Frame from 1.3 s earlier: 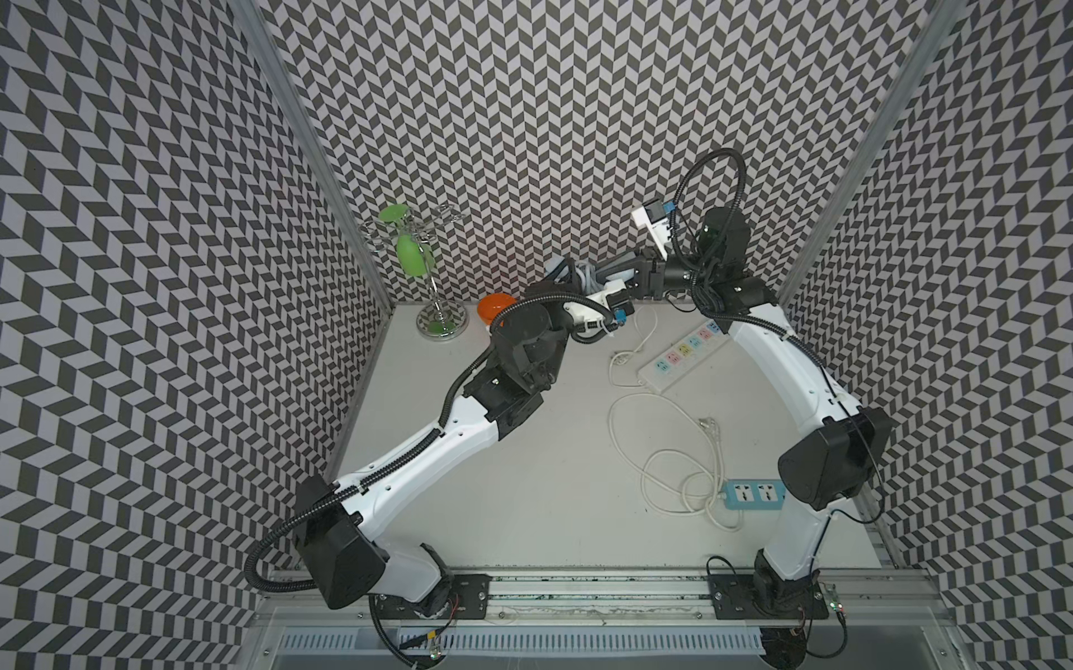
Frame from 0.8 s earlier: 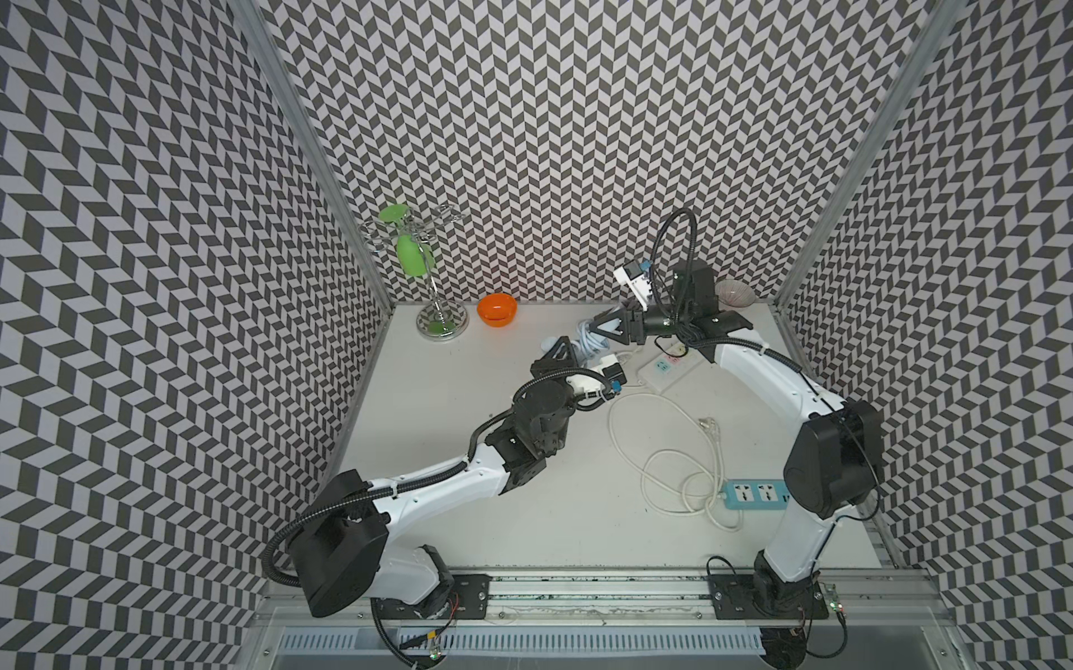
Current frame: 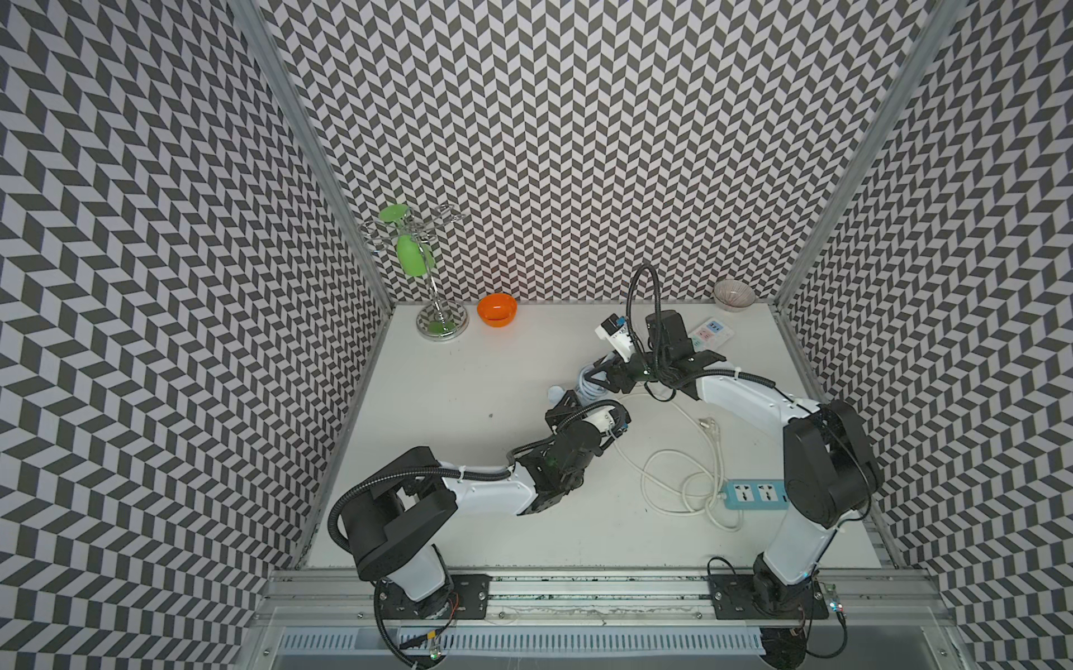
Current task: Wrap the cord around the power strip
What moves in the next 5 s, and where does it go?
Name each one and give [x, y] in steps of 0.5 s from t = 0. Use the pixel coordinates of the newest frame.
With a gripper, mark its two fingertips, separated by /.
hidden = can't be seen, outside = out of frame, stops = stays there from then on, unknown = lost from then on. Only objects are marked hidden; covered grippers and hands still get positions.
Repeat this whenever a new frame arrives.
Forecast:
pale blue power strip with wrapped cord: [582, 387] [576, 381] [570, 410] [561, 426] [547, 430] [534, 443] [533, 445] [544, 454] [559, 465] stops
robot's left gripper: [574, 393]/[576, 397] [586, 413]/[591, 424] [509, 374]/[530, 381] [507, 375]/[528, 382] [487, 365]/[512, 371] [468, 369]/[496, 373] [454, 379]/[482, 382] [453, 379]/[488, 384] [443, 374]/[491, 380] [435, 372]/[492, 379] [420, 370]/[477, 368]
robot's right gripper: [583, 376]/[590, 367] [573, 366]/[579, 356] [571, 410]/[576, 399] [561, 427]/[566, 412] [538, 426]/[544, 411] [529, 457]/[539, 443] [531, 458]/[544, 447] [534, 461]/[547, 449] [562, 503]/[590, 471] [541, 469]/[573, 433] [677, 350]/[726, 343]

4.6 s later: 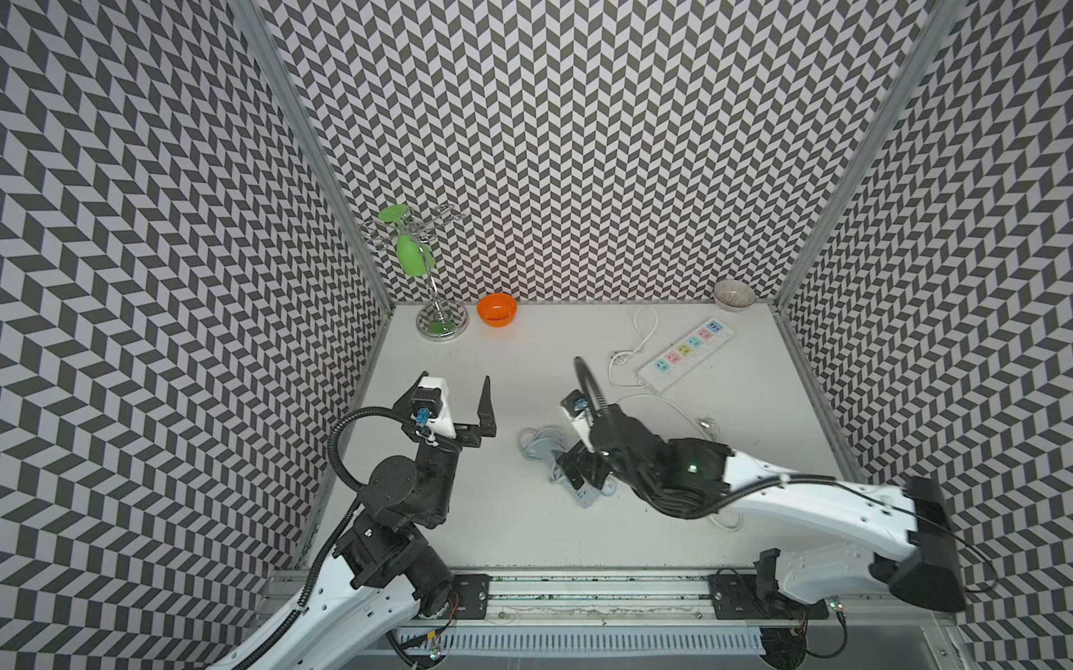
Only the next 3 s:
robot's left gripper: [430, 373]/[488, 378] [416, 367]/[471, 363] [411, 369]/[458, 361] [404, 376]/[448, 366] [417, 400]/[458, 392] [420, 387]/[462, 380] [419, 387]/[461, 380]
robot's right gripper: [555, 451]/[591, 416] [692, 353]/[738, 350] [705, 389]/[746, 389] [710, 407]/[751, 408] [709, 387]/[750, 387] [705, 381]/[746, 380] [704, 378]/[744, 376]

